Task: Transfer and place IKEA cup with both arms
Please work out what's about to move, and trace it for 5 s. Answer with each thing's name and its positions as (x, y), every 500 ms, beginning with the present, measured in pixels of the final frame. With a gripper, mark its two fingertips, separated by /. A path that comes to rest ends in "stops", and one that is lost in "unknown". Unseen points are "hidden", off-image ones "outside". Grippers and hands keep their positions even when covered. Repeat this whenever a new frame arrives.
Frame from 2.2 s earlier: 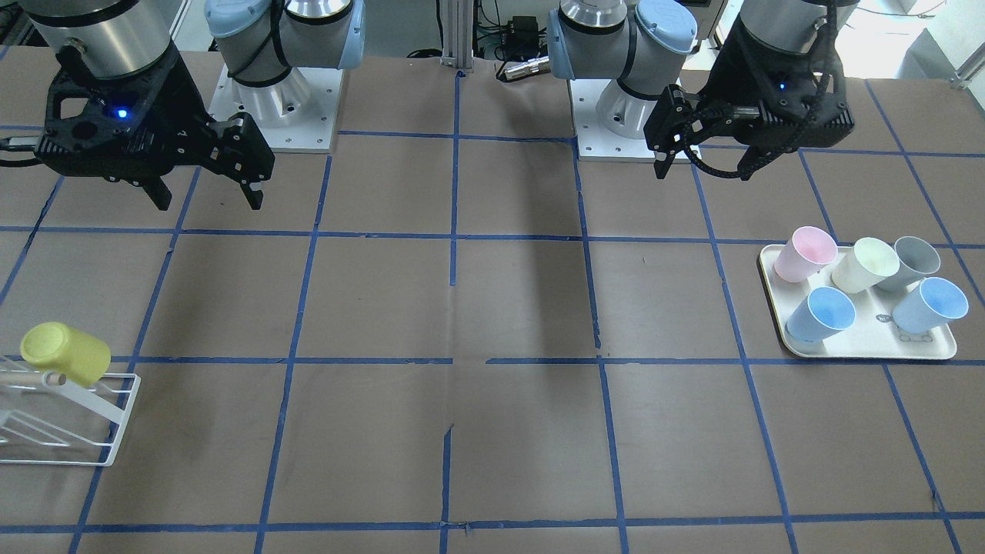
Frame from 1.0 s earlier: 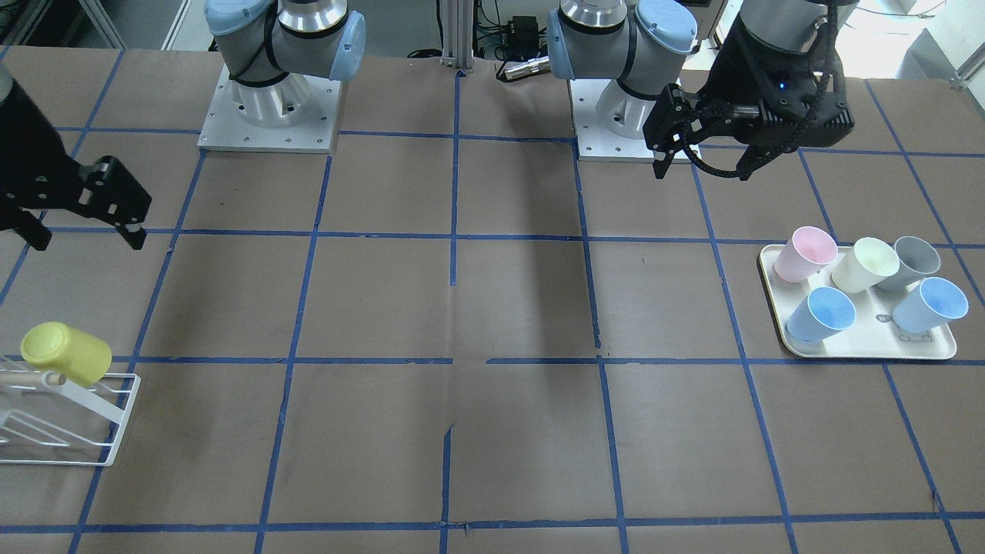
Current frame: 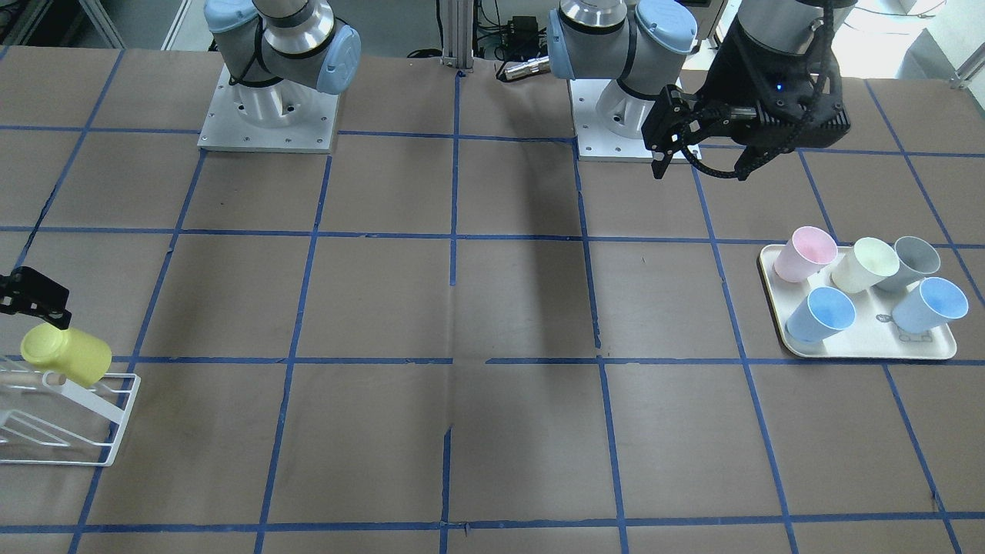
yellow cup: (66, 352) (66, 352) (66, 352) (70, 355) (62, 348) (49, 336) (47, 317) (83, 269) (119, 221) (174, 182) (247, 154)
robot's left gripper: (735, 176)/(659, 175) (735, 176)/(659, 175) (735, 176)/(659, 175) (735, 176)/(659, 175) (735, 176)/(659, 175) (735, 176)/(659, 175) (735, 176)/(659, 174) (727, 176)/(652, 173) (725, 173)/(659, 160) (712, 177)/(668, 145) (635, 212)/(617, 170)
robot's right gripper: (63, 322)/outside (78, 333)/(4, 336) (89, 354)/(18, 357) (93, 356)/(25, 359) (85, 358)/(36, 360) (75, 354)/(24, 357) (43, 311)/outside (36, 235)/outside (105, 202)/(49, 205) (193, 179)/(149, 190) (264, 135)/(235, 158)

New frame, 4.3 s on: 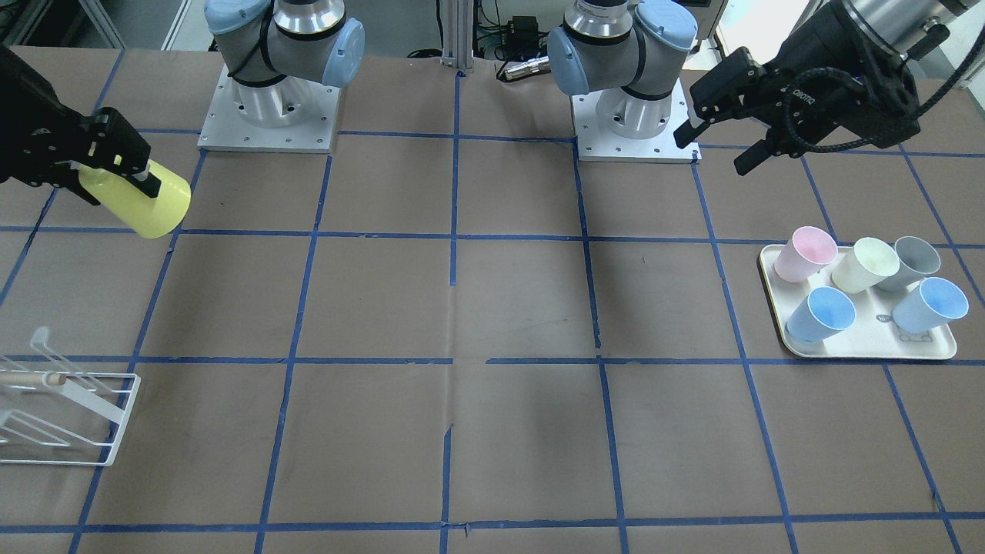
yellow cup: (138, 195) (212, 167) (286, 139) (351, 115) (388, 102) (424, 89) (434, 87) stops
robot's left gripper: (732, 170)/(676, 146) (668, 198)/(639, 160) (602, 215)/(594, 168) (532, 183)/(542, 120) (494, 164)/(513, 99) (458, 146)/(476, 81) (452, 142)/(472, 83) (446, 134)/(458, 84) (445, 134)/(453, 87) (443, 129)/(450, 88) (441, 124)/(446, 95)
robot's right gripper: (152, 192)/(101, 198) (233, 158)/(196, 175) (291, 117)/(273, 145) (352, 106)/(350, 139) (402, 84)/(400, 124) (425, 76)/(421, 116) (430, 73)/(425, 114) (431, 73)/(426, 114) (431, 76)/(426, 116) stops

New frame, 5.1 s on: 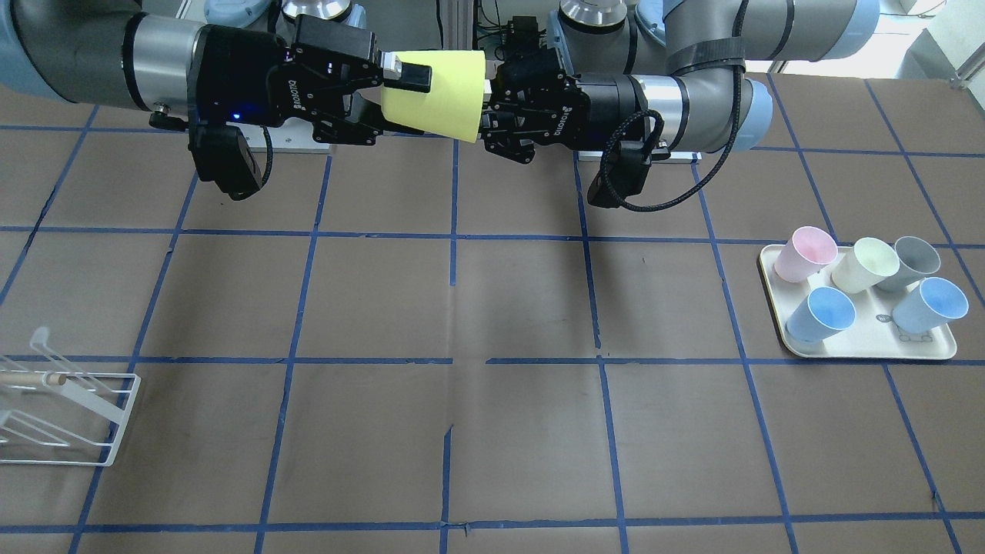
yellow cup: (436, 92) (440, 84) (446, 79) (489, 124) (539, 166) (636, 194) (733, 222) (828, 245) (897, 268) (910, 295) (894, 303)
robot's left gripper: (441, 120)/(444, 97) (442, 106)/(443, 104) (443, 103)/(443, 102) (471, 125)/(471, 123) (548, 186)/(547, 184) (627, 223)/(626, 223) (754, 234)/(753, 233) (858, 243)/(856, 243) (931, 280)/(929, 279) (939, 306)/(937, 305) (919, 314)/(918, 313)
robot's right gripper: (431, 83)/(426, 121) (423, 69)/(416, 124) (415, 70)/(409, 128) (386, 93)/(372, 148) (342, 144)/(299, 176) (264, 181)/(197, 182) (258, 212)/(181, 202) (261, 229)/(182, 220) (266, 230)/(187, 223) (270, 220)/(192, 213) (271, 217)/(194, 211)

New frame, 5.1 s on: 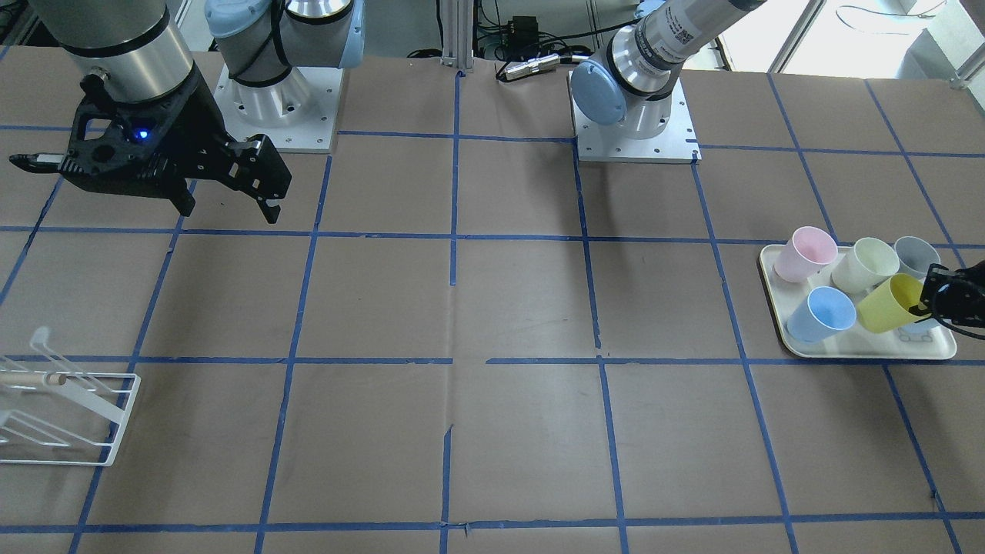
robot's left gripper: (915, 315)/(914, 314) (901, 319)/(900, 318) (894, 316)/(892, 315) (908, 320)/(877, 300) (907, 315)/(878, 294) (902, 313)/(873, 292) (905, 313)/(877, 292) (923, 314)/(887, 288) (938, 311)/(895, 283) (891, 298)/(834, 270) (777, 251)/(705, 234)

